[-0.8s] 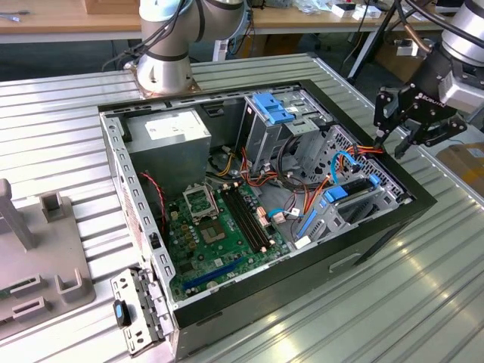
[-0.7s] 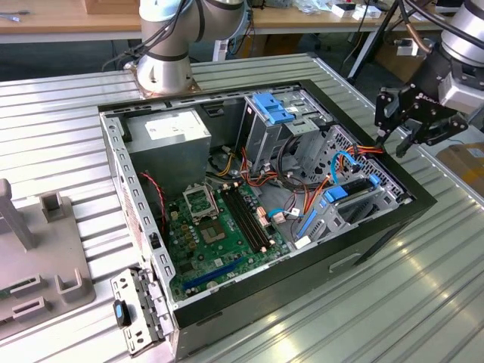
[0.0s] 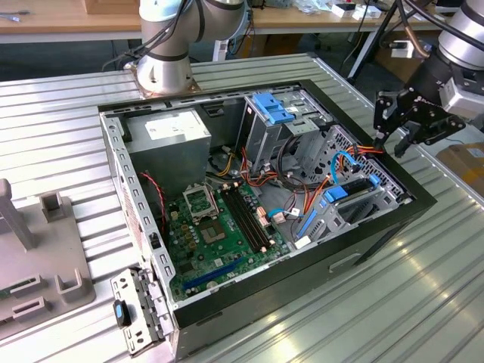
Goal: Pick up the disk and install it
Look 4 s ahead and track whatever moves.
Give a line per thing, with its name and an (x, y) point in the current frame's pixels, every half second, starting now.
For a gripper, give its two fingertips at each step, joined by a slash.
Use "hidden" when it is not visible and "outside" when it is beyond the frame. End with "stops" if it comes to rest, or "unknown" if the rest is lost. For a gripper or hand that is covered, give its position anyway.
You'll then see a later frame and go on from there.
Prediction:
gripper: (379, 144)/(398, 150) (378, 145)/(397, 150) (380, 148)/(399, 153) (384, 150)/(395, 153) stops

